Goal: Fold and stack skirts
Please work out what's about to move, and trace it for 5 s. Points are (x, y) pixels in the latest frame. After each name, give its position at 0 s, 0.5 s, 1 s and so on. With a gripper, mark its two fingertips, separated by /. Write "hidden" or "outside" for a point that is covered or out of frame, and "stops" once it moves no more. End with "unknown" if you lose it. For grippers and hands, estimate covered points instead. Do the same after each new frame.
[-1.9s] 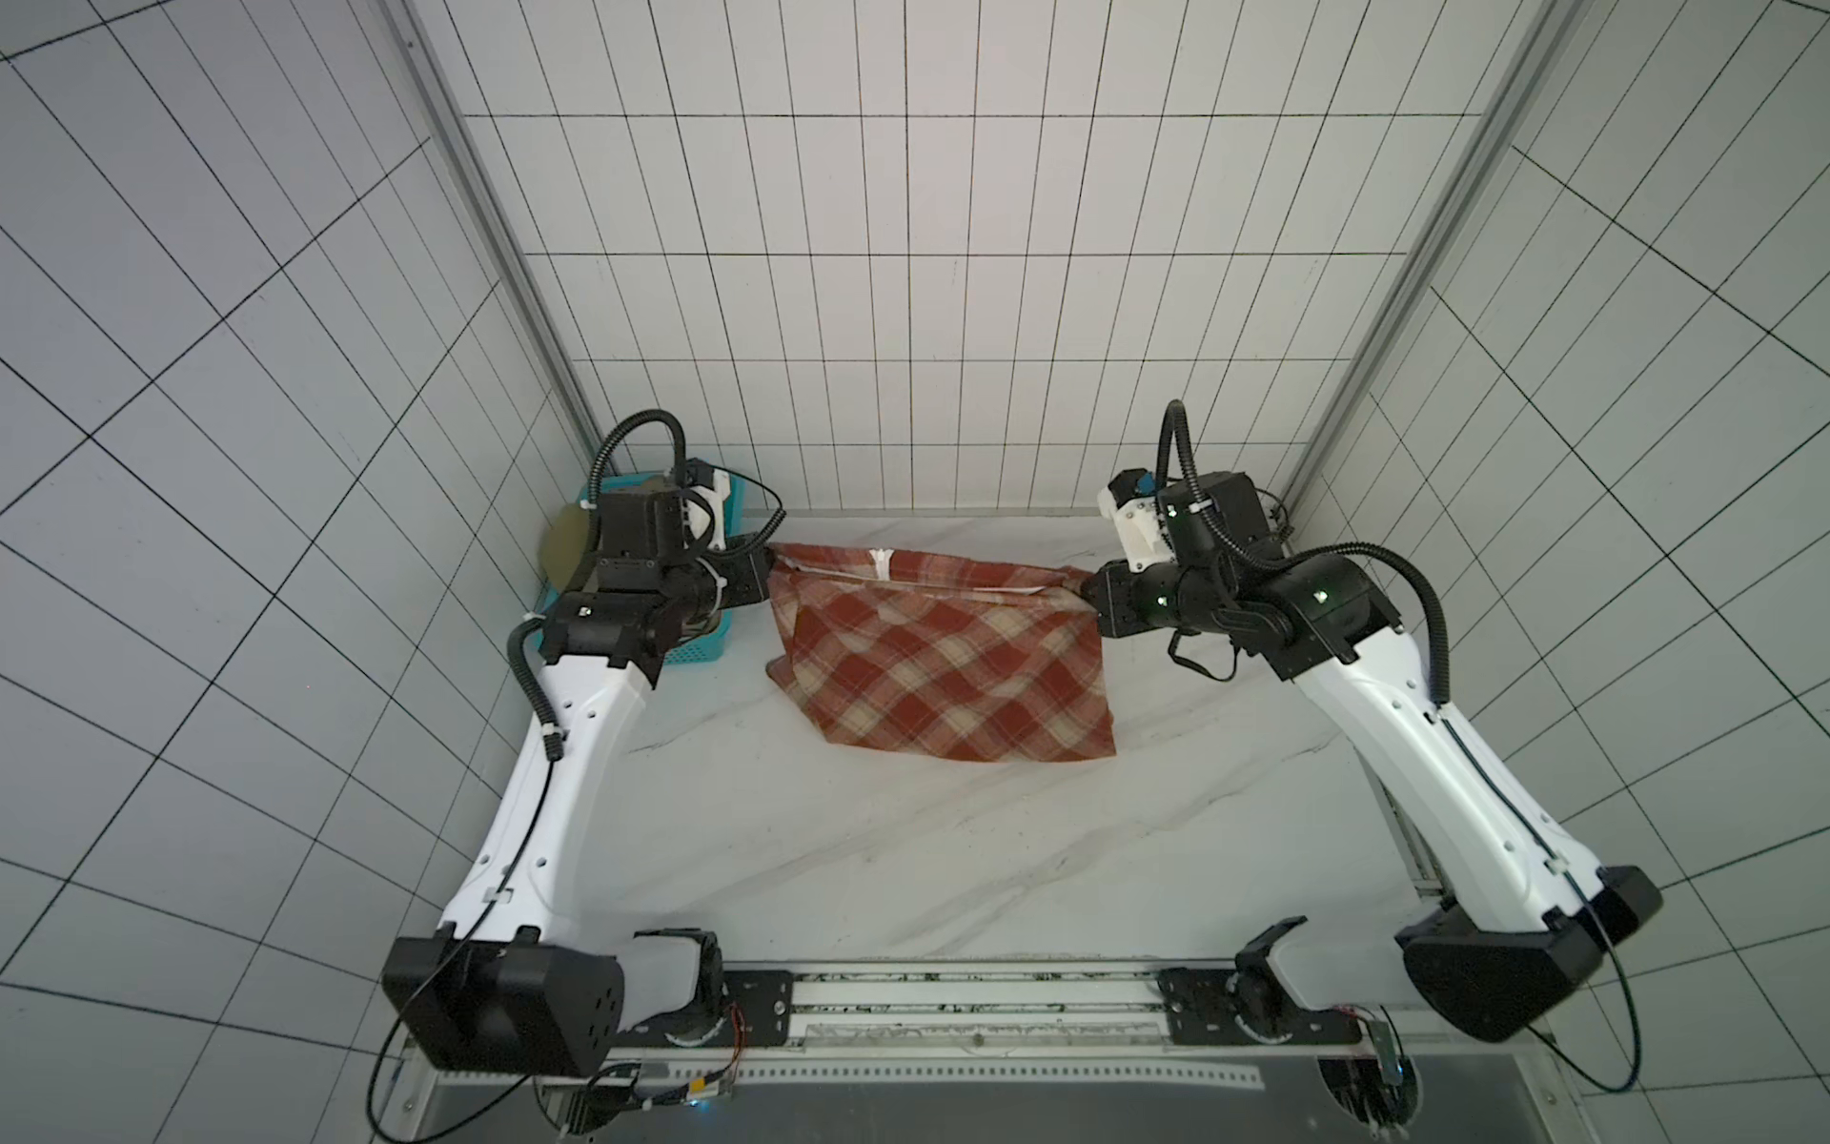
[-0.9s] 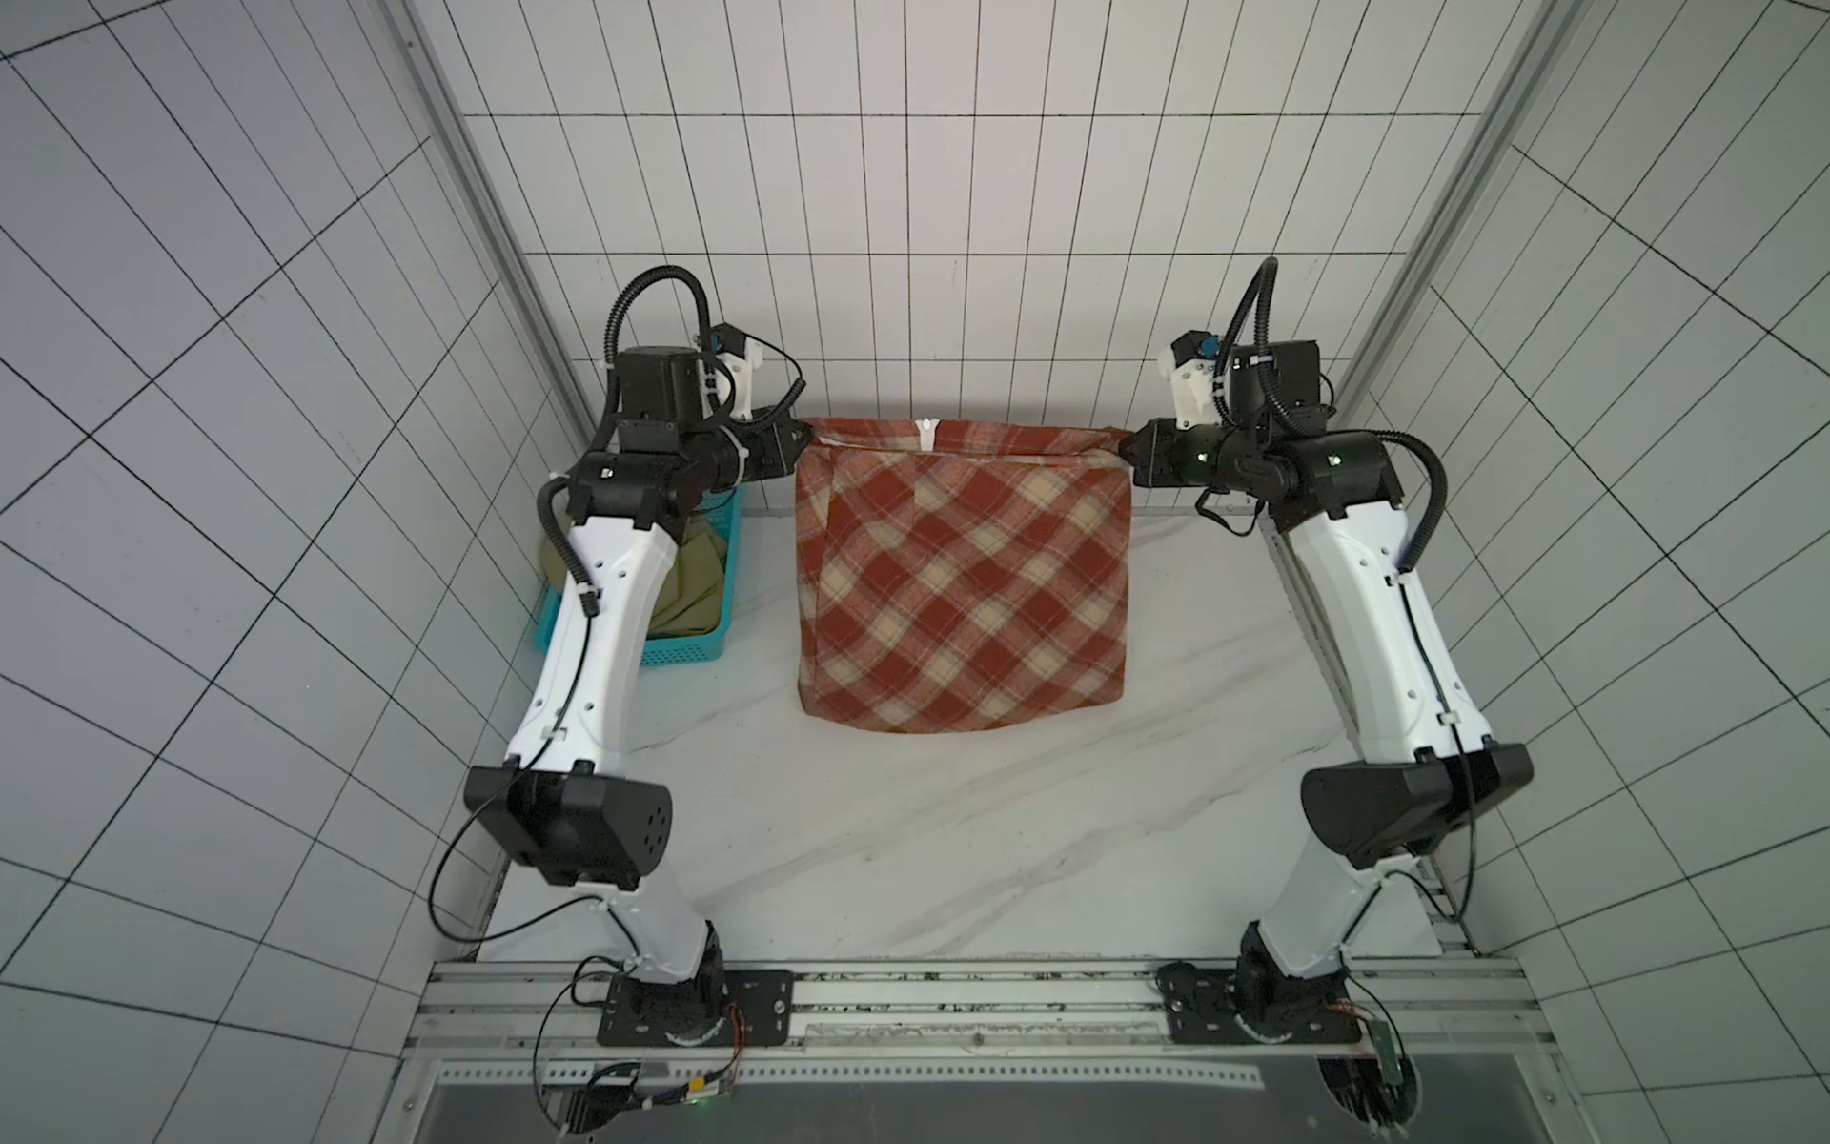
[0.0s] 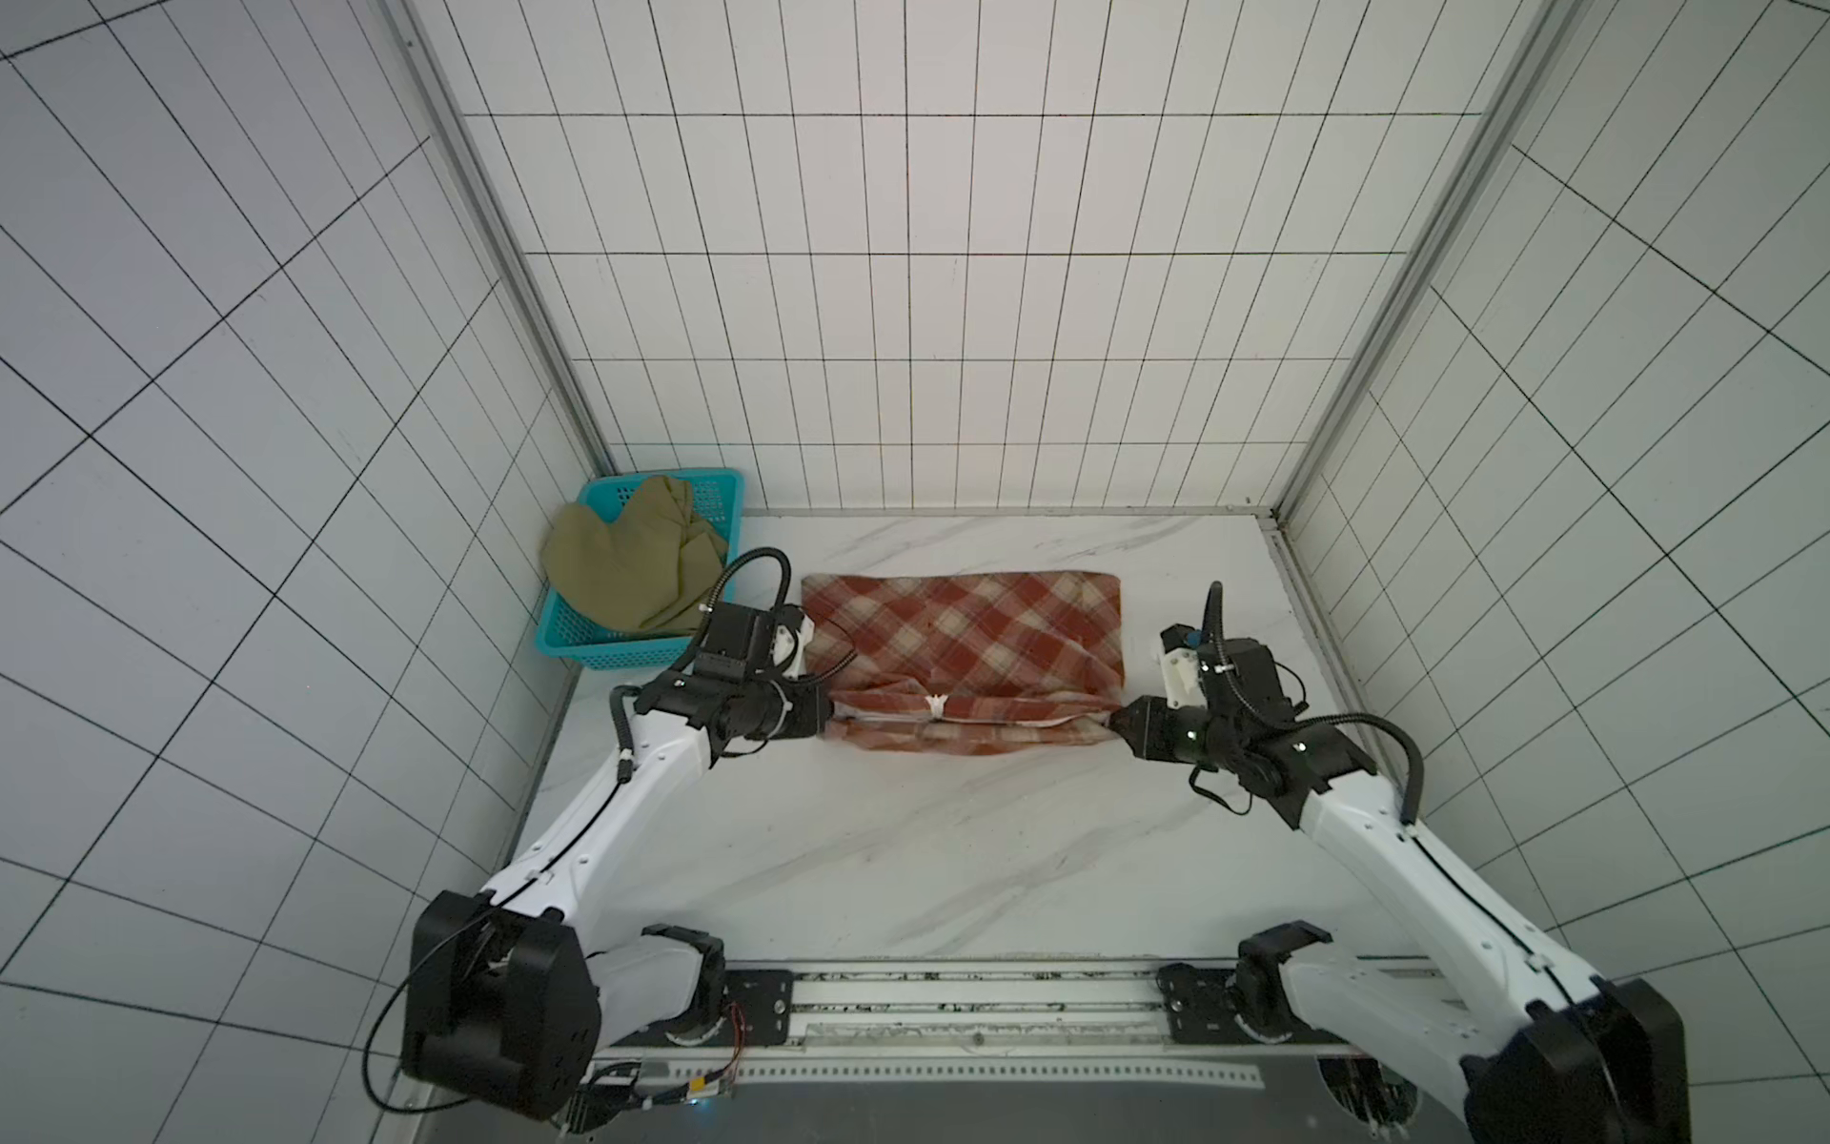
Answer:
red plaid skirt: (964, 658) (970, 703) (972, 721) (972, 712) (968, 691) (964, 686) (964, 686) (962, 686) (961, 688) (963, 694) (966, 702)
robot's left gripper: (828, 709)/(829, 709) (808, 732)/(843, 727) (821, 734)/(856, 728) (833, 732)/(866, 724) (838, 735)/(870, 727) (857, 692)/(888, 683) (869, 665)/(898, 655) (868, 670)/(896, 659) (858, 663)/(884, 650) (854, 660)/(880, 648) (874, 668)/(903, 659)
robot's right gripper: (1115, 718)/(1128, 719) (1114, 710)/(1152, 718) (1092, 728)/(1128, 737) (1092, 701)/(1122, 714) (1052, 602)/(1081, 613) (1040, 588)/(1068, 589) (1046, 644)/(1070, 643) (1061, 659)/(1063, 658) (1107, 668)/(1110, 668) (1148, 748)/(1151, 749) (1119, 734)/(1133, 737)

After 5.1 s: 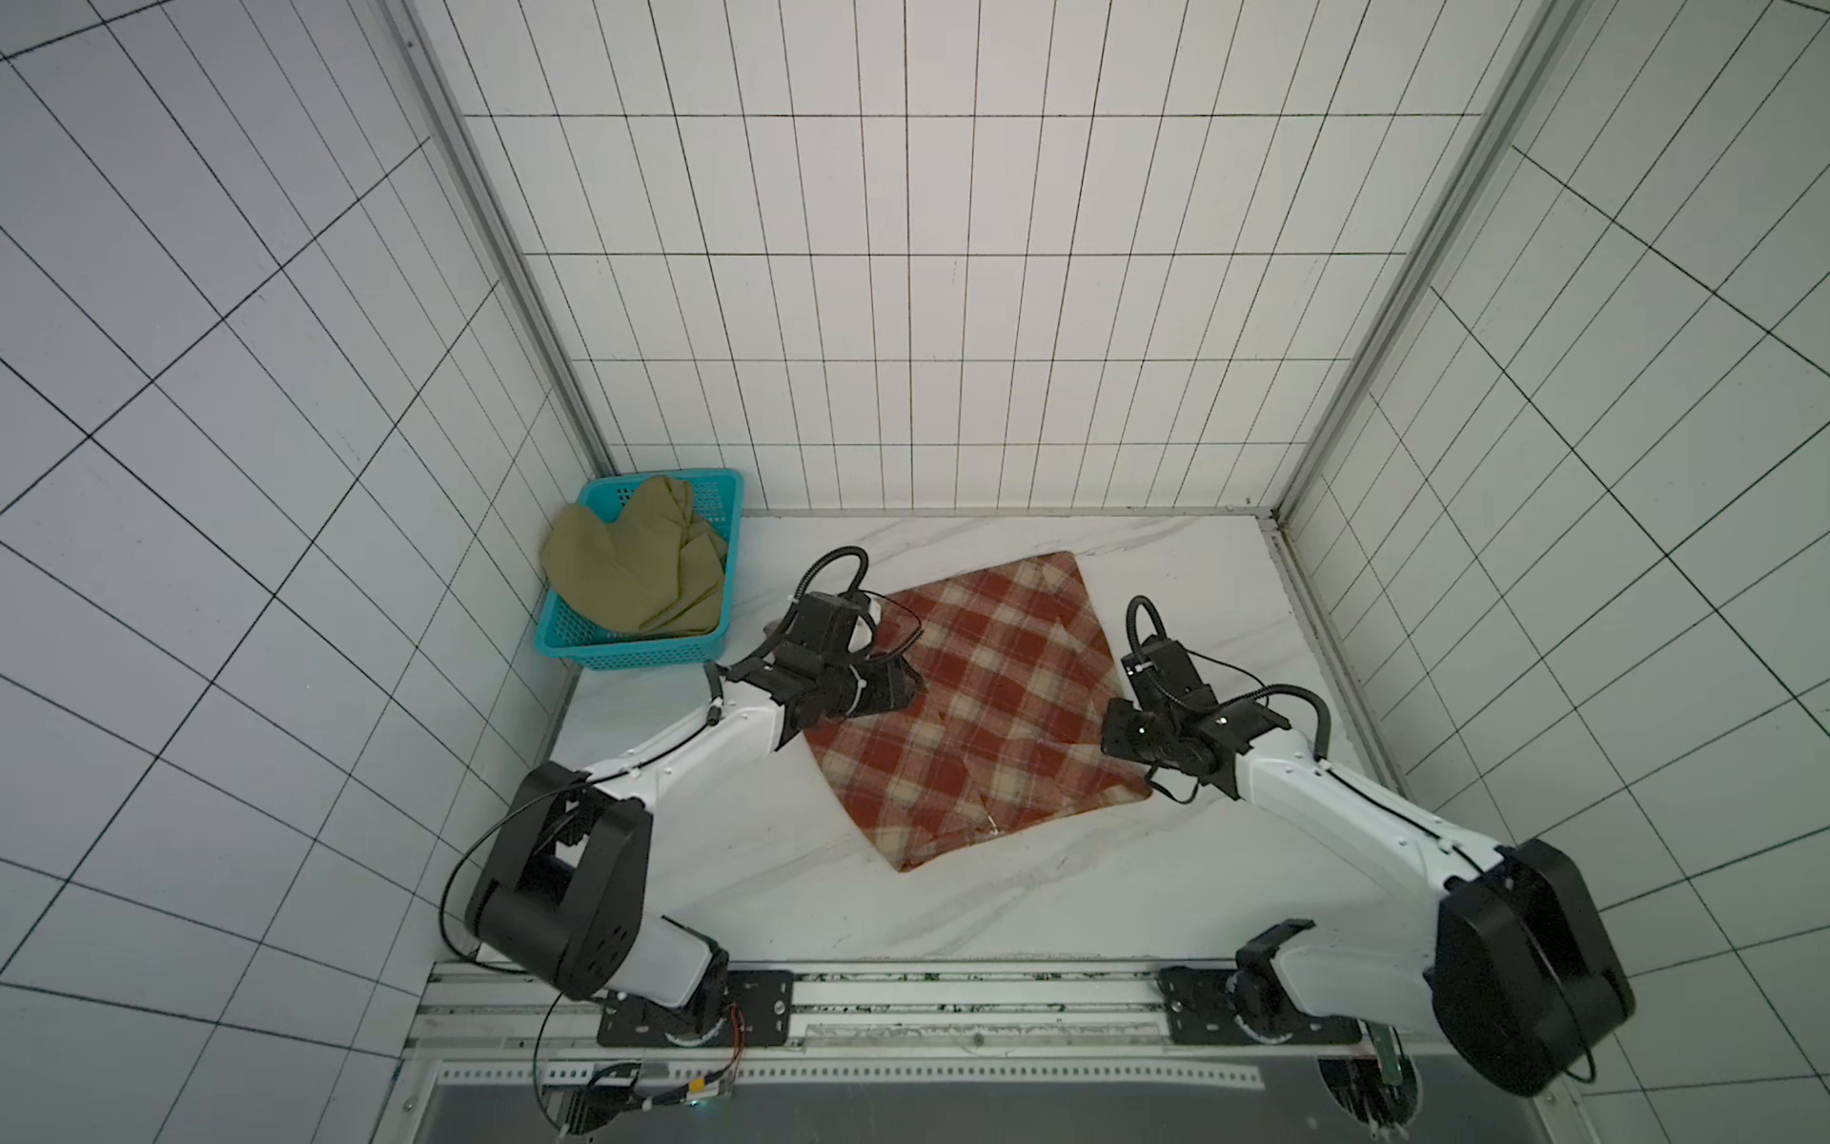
red plaid skirt: (966, 704) (966, 704) (962, 670) stops
robot's left gripper: (890, 690)/(920, 684) (887, 839)/(920, 841) (918, 854)/(945, 858) (987, 766)/(1006, 771) (991, 826)/(1006, 831) (1036, 842)/(1046, 845) (952, 701)/(973, 699) (790, 716)/(811, 696) (755, 740)/(774, 716) (758, 743)/(774, 722) (758, 727)/(770, 710)
robot's right gripper: (1111, 729)/(1121, 732) (1100, 718)/(1102, 719) (1080, 633)/(1083, 634) (1116, 602)/(1119, 603) (1120, 668)/(1122, 669) (1108, 635)/(1110, 636) (1102, 600)/(1114, 603) (1067, 660)/(1085, 662) (1057, 681)/(1075, 683) (1053, 686)/(1071, 688) (1052, 697)/(1070, 699)

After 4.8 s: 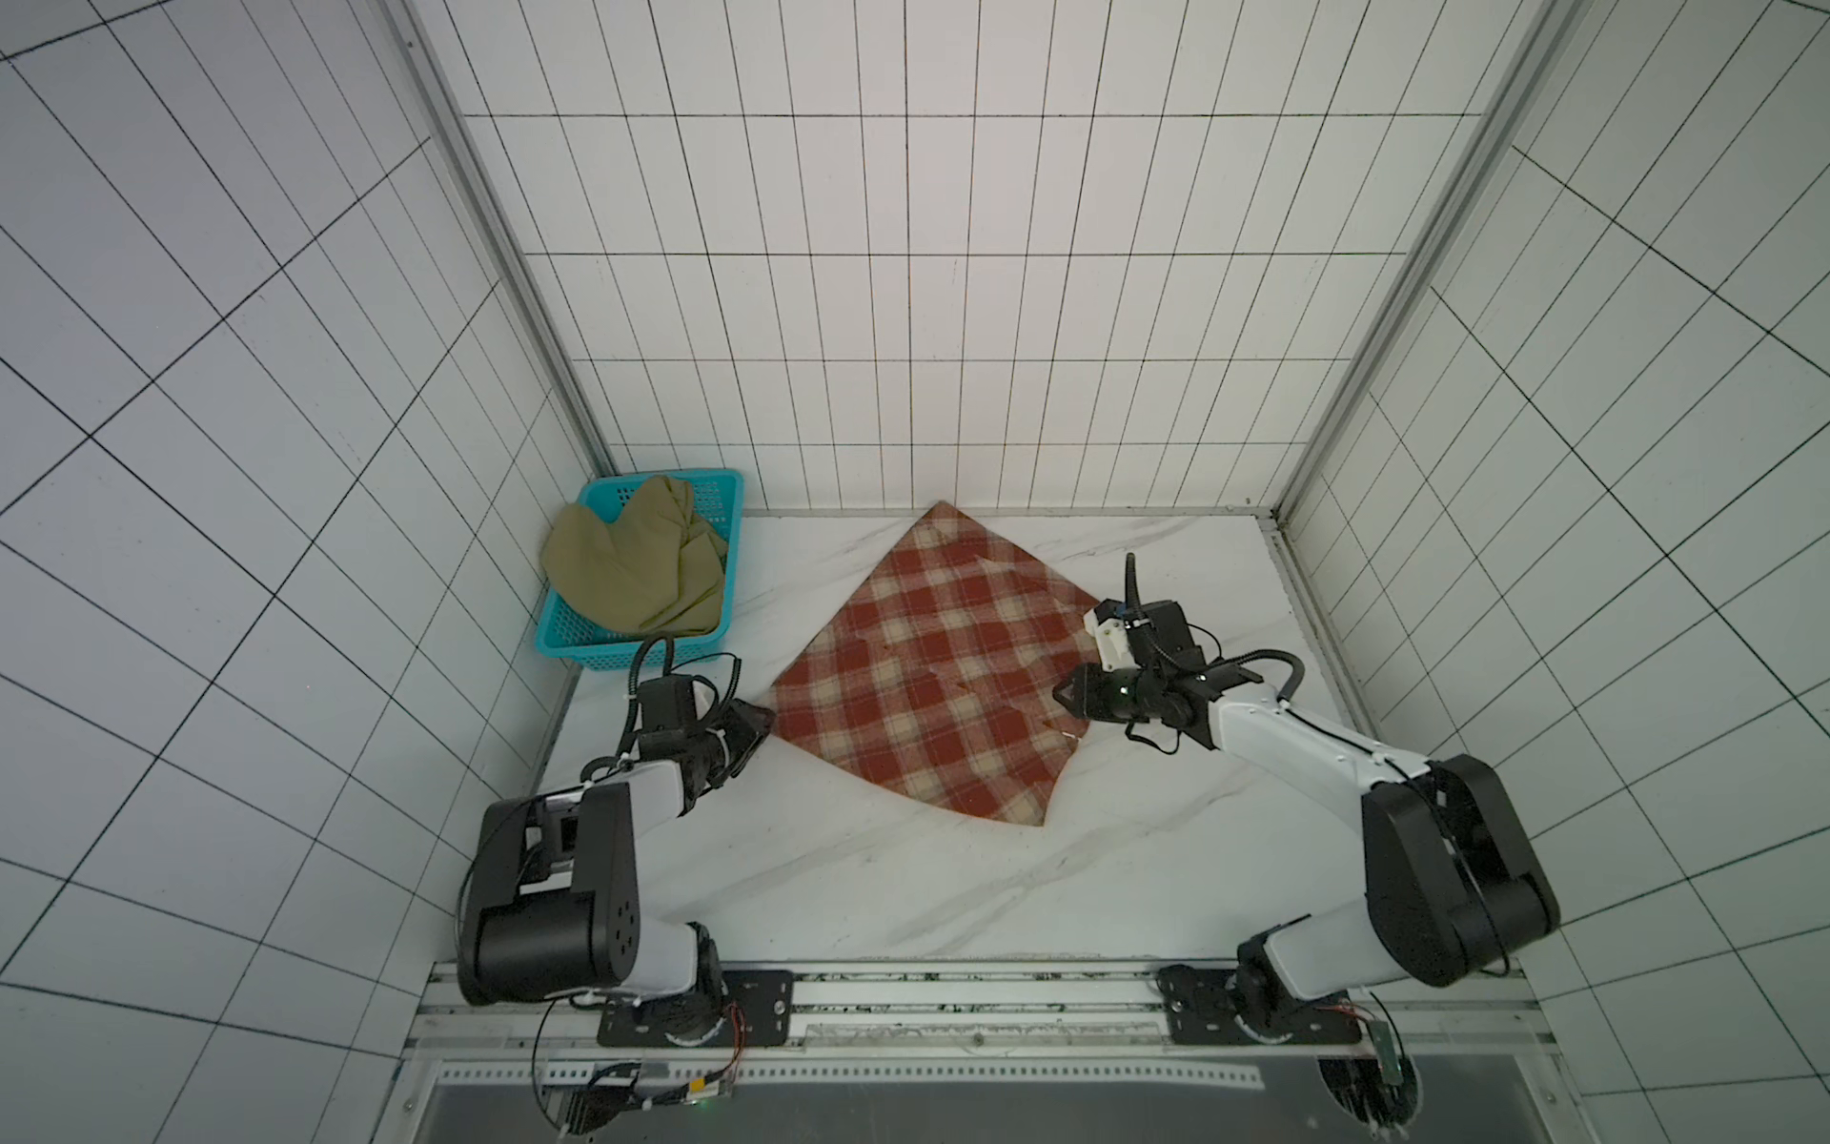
red plaid skirt: (952, 666) (952, 666) (952, 666) (952, 666) (954, 664) (956, 664) (957, 666) (958, 666) (958, 679) (937, 699) (913, 717)
robot's left gripper: (757, 735)/(771, 715) (764, 721)/(764, 720) (765, 715)/(765, 714) (767, 706)/(767, 706) (768, 705)/(768, 705) (766, 683)/(766, 682) (767, 683)/(767, 683) (767, 682)/(767, 682) (760, 645)/(760, 644) (742, 621)/(742, 620) (697, 639)/(697, 638)
robot's right gripper: (1052, 693)/(1071, 696) (1049, 701)/(1067, 703) (995, 751)/(1022, 736) (992, 811)/(1019, 786) (1003, 835)/(1026, 814) (977, 840)/(993, 827) (984, 849)/(1007, 825) (990, 831)/(992, 828) (971, 837)/(973, 835) (958, 855)/(960, 852) (928, 886)/(929, 883)

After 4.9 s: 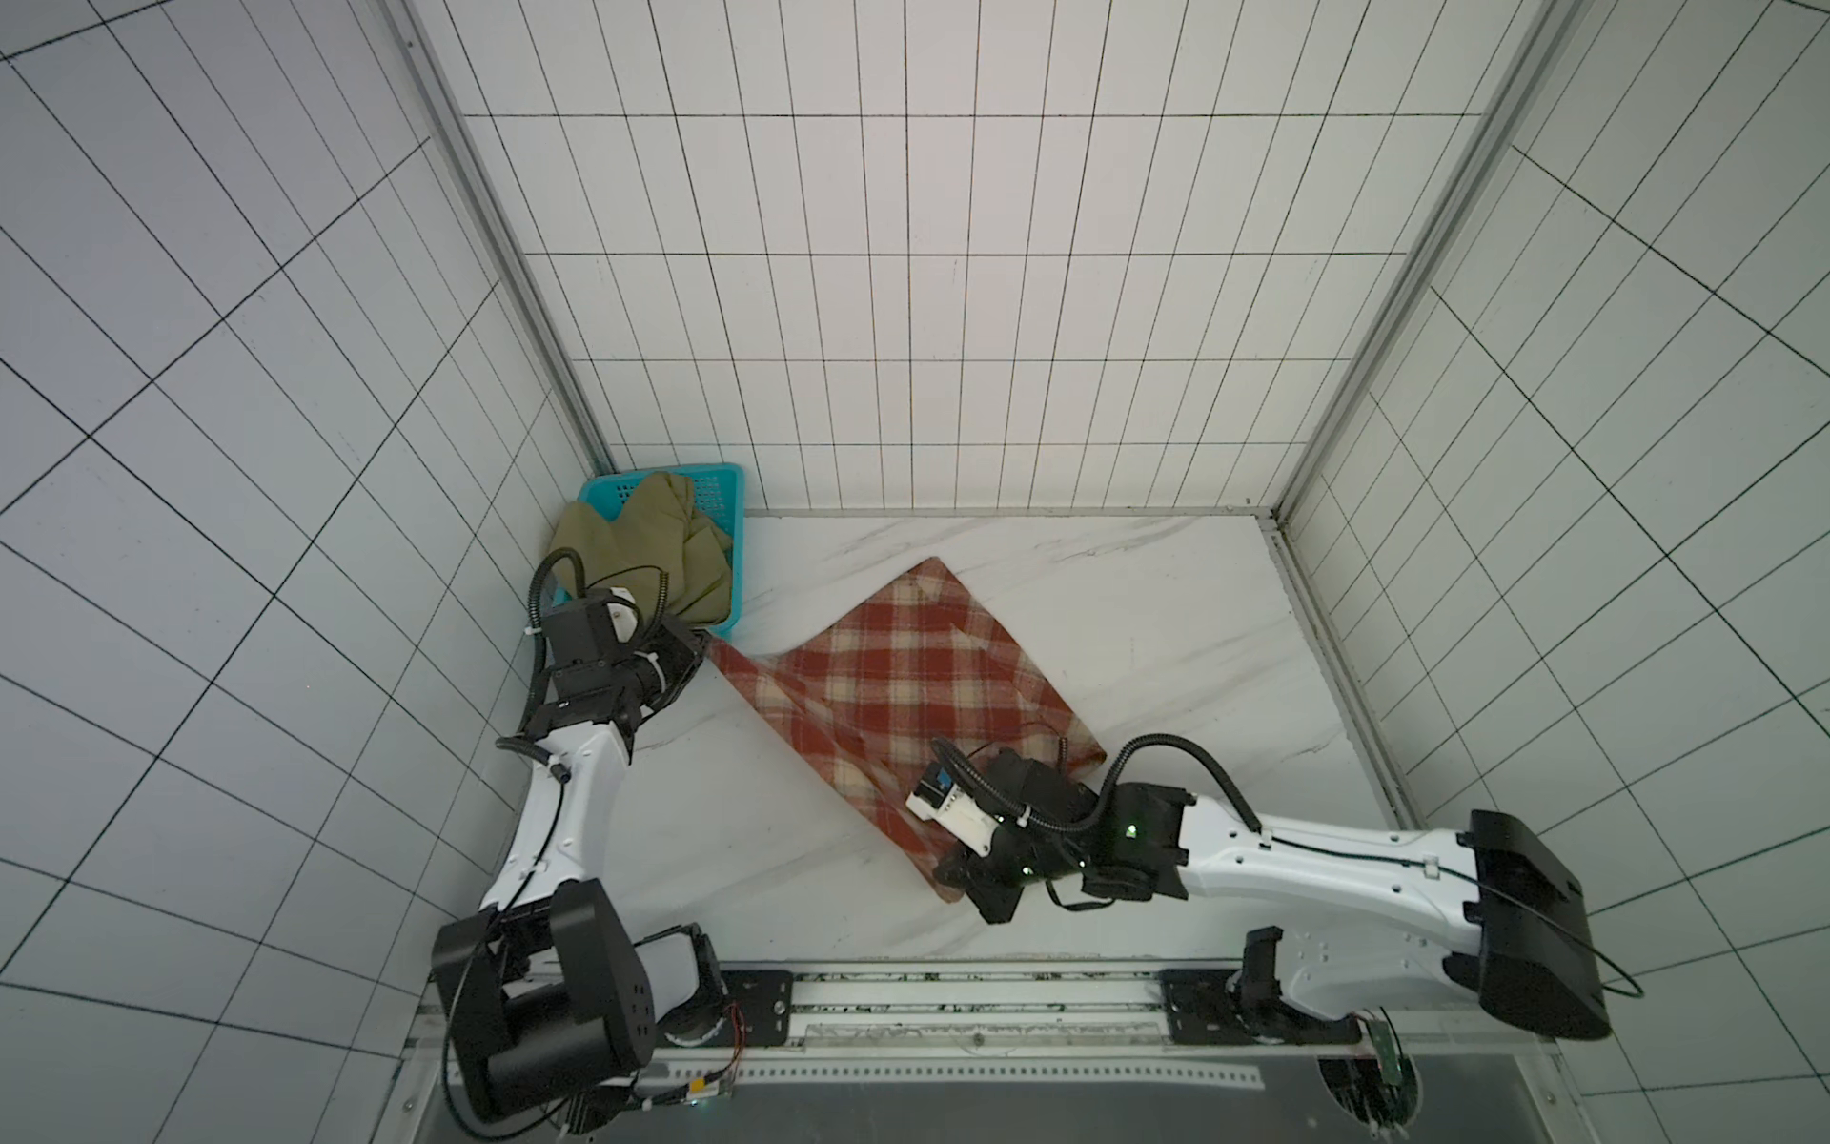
robot's left gripper: (705, 635)/(705, 634) (713, 606)/(713, 606) (823, 583)/(823, 583) (865, 572)/(865, 572) (879, 585)/(879, 585) (877, 578)/(878, 578) (876, 580)/(876, 580) (800, 556)/(800, 556) (702, 596)/(702, 596) (671, 618)/(671, 618) (684, 602)/(684, 602)
robot's right gripper: (936, 880)/(938, 877) (910, 875)/(911, 872) (982, 826)/(983, 824) (1012, 804)/(1014, 803) (1033, 810)/(1035, 810) (1038, 800)/(1041, 799) (1046, 790)/(1048, 790) (1021, 791)/(1023, 790) (960, 842)/(961, 840) (930, 871)/(931, 868) (924, 861)/(926, 859)

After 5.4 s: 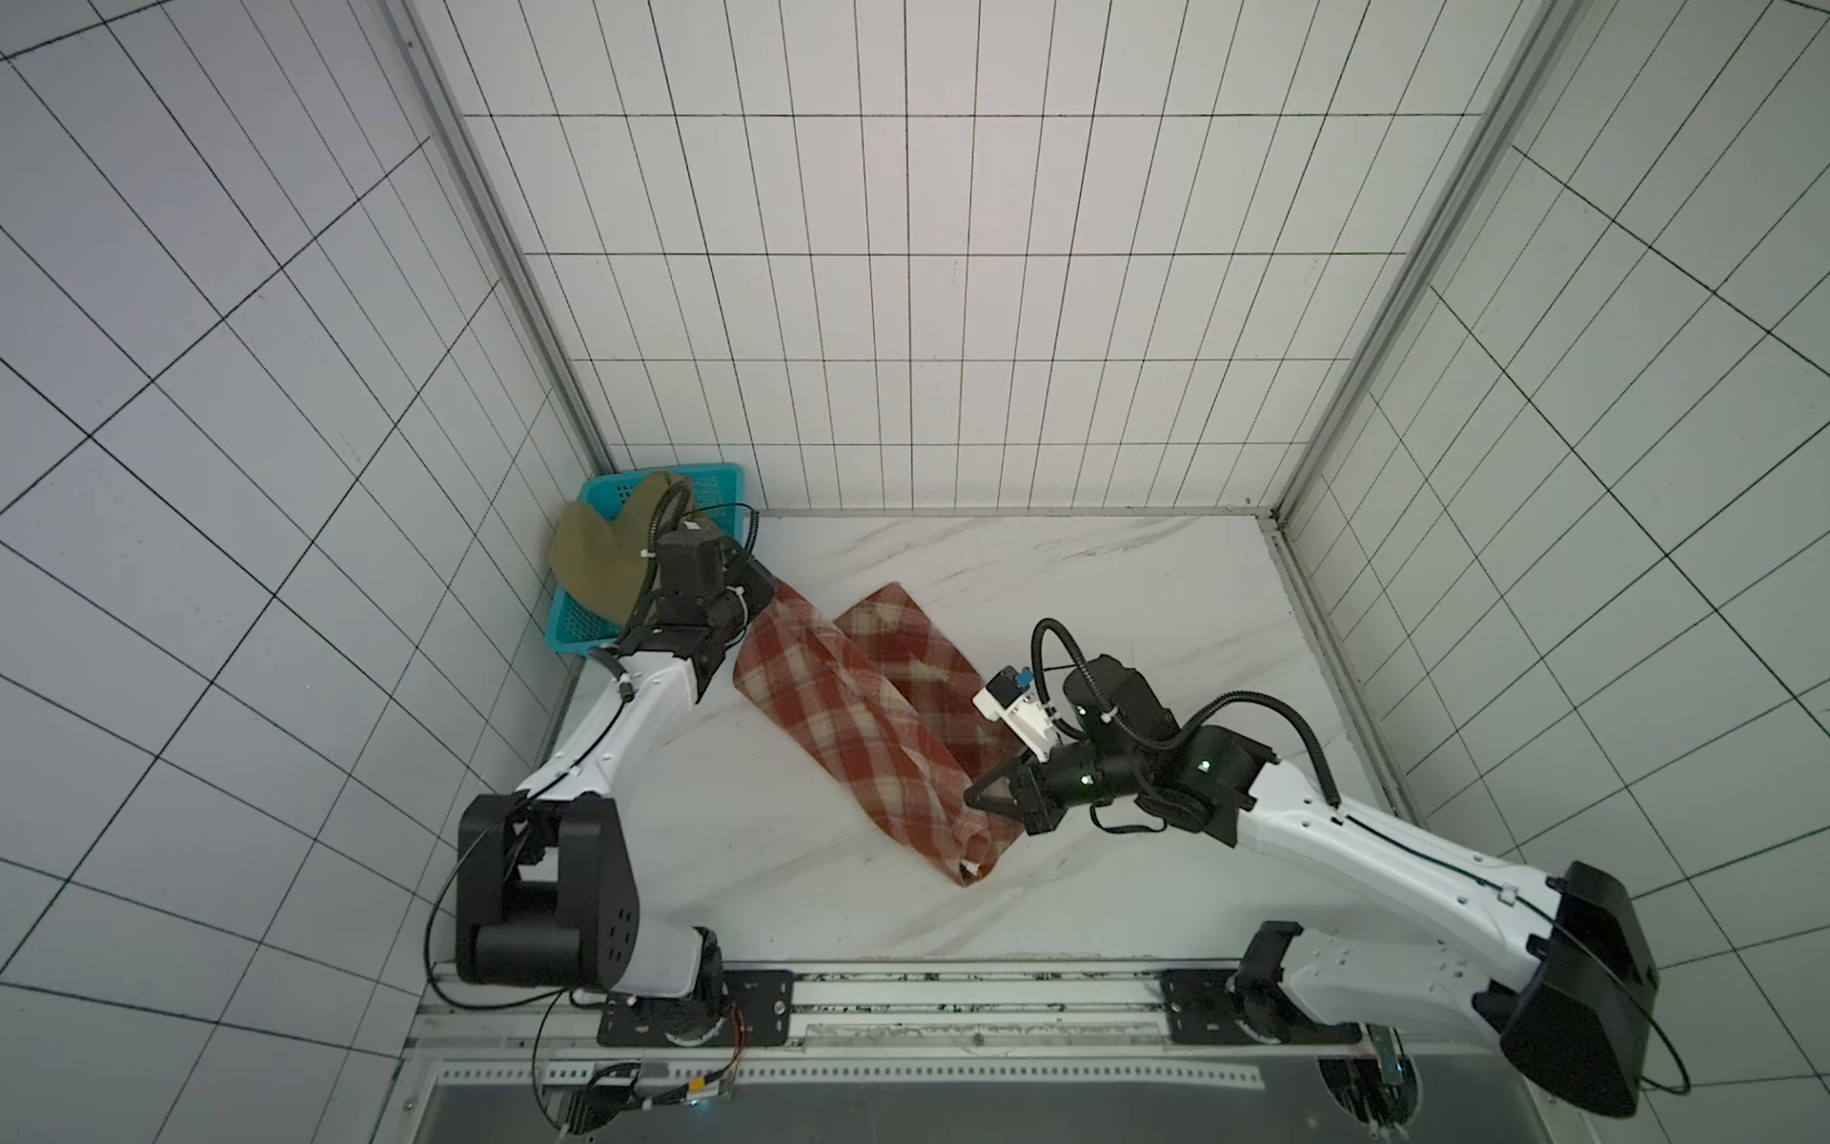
robot's left gripper: (762, 573)/(763, 573) (842, 572)/(842, 572) (866, 586)/(866, 586) (875, 593)/(876, 593) (882, 585)/(882, 585) (886, 574)/(900, 561) (880, 574)/(894, 564) (856, 676)/(869, 667) (825, 688)/(836, 678) (810, 734)/(821, 724) (816, 682)/(828, 672)
robot's right gripper: (965, 801)/(967, 799) (1011, 782)/(1013, 782) (1029, 780)/(1031, 780) (1037, 784)/(1039, 784) (1039, 787)/(1041, 787) (1035, 786)/(1054, 786) (1021, 780)/(1044, 774) (1001, 778)/(1017, 775) (1025, 762)/(1036, 762) (1034, 709)/(1045, 708) (973, 704)/(992, 698)

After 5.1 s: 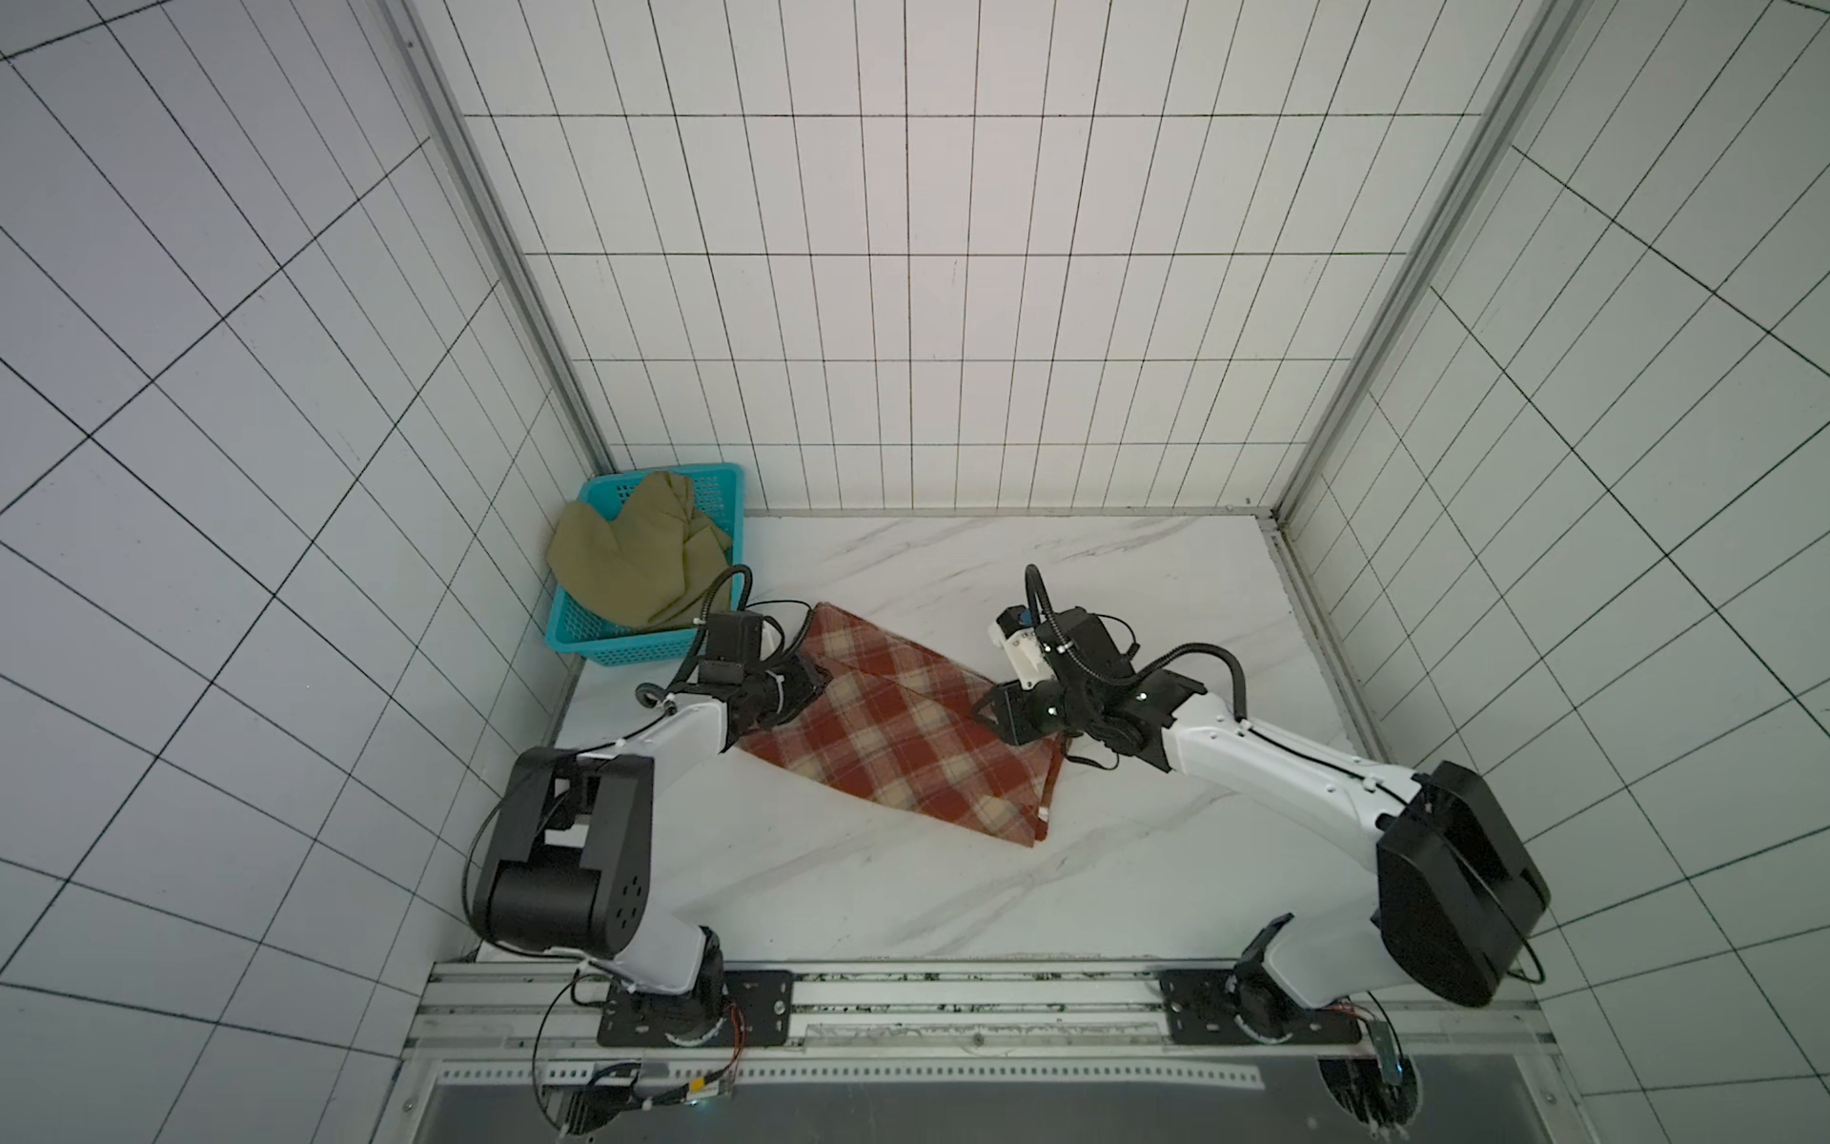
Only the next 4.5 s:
red plaid skirt: (906, 726) (898, 732) (871, 751) stops
robot's left gripper: (818, 687)/(830, 677) (796, 727)/(808, 718) (771, 779)/(784, 768) (773, 779)/(788, 768) (755, 794)/(767, 782) (755, 787)/(767, 775) (830, 703)/(843, 695) (903, 711)/(916, 706) (914, 704)/(926, 699) (935, 701)/(947, 697)
robot's right gripper: (973, 712)/(992, 706) (1000, 781)/(1018, 776) (991, 759)/(1007, 753) (997, 729)/(1015, 723) (997, 762)/(1005, 759) (1006, 779)/(1008, 779) (1022, 727)/(1036, 726) (1006, 700)/(1017, 700) (1002, 677)/(1008, 677) (1010, 701)/(1013, 701)

